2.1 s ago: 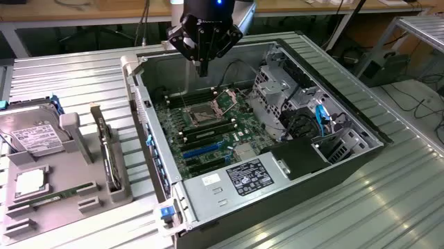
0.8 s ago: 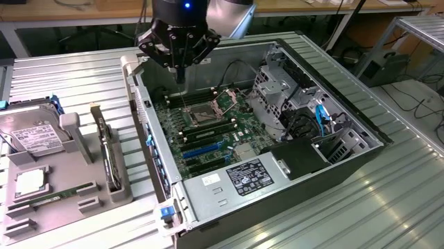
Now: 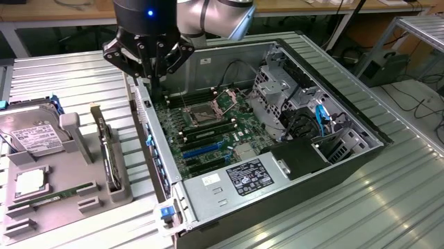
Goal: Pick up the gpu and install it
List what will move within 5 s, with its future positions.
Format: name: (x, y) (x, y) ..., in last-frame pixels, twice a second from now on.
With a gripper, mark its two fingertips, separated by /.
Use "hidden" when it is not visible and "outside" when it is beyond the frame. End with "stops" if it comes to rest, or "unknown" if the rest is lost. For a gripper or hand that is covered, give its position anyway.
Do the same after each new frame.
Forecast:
gripper: (155, 91)/(155, 91) (149, 98)/(149, 98) (140, 107)/(140, 107) (129, 114)/(129, 114) (116, 120)/(115, 120) (101, 126)/(101, 126) (94, 130)/(93, 130) (94, 130)/(93, 130) (94, 130)/(93, 130) (98, 129)/(89, 131) (106, 128)/(81, 132)

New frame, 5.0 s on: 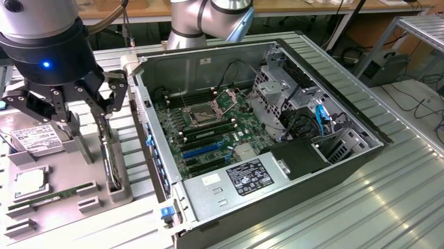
gripper: (106, 128)/(81, 132) (108, 125)/(83, 129) (110, 127)/(85, 131) (111, 132)/(88, 135) (112, 136)/(89, 140) (112, 140)/(90, 144) (113, 145)/(91, 149) (114, 148)/(93, 151) (115, 151)/(94, 154) (117, 154)/(96, 157) (117, 155)/(97, 159)

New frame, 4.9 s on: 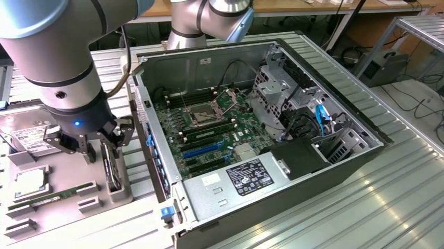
gripper: (117, 155)/(97, 159) (117, 154)/(97, 157) (118, 154)/(98, 158) (117, 155)/(100, 158) (114, 156)/(103, 158) (113, 156)/(104, 158) (113, 156)/(104, 158) (113, 156)/(104, 158) (112, 155)/(104, 157) (111, 154)/(102, 156) (108, 148)/(99, 151)

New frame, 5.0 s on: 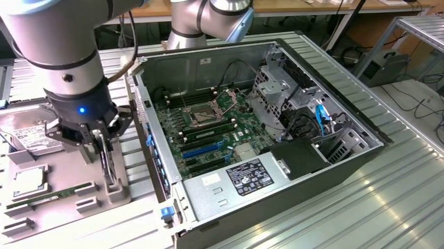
graphics card: (105, 146) (100, 139) (96, 132) (94, 125) (94, 118) (98, 107) (107, 99) (123, 92) (138, 86) (153, 80) (169, 81)
gripper: (108, 148)/(99, 151) (105, 141)/(95, 143) (102, 133)/(92, 135) (99, 124)/(88, 126) (99, 116)/(88, 119) (102, 109)/(90, 111) (113, 97)/(101, 99) (125, 84)/(113, 86) (140, 76)/(129, 77) (156, 73)/(144, 74) (171, 72)/(160, 73)

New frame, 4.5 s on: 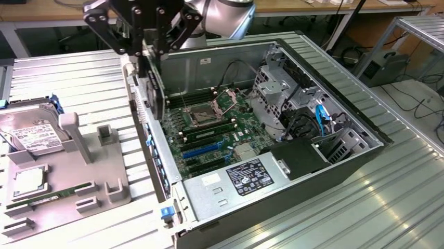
graphics card: (153, 80) (169, 81) (185, 82) (200, 83) (216, 84) (222, 84) (227, 85) stops
gripper: (156, 73)/(144, 74) (171, 72)/(160, 73) (187, 73)/(177, 74) (204, 75)/(194, 77) (217, 78)/(209, 79) (231, 80)/(223, 81) (235, 81)/(227, 82) stops

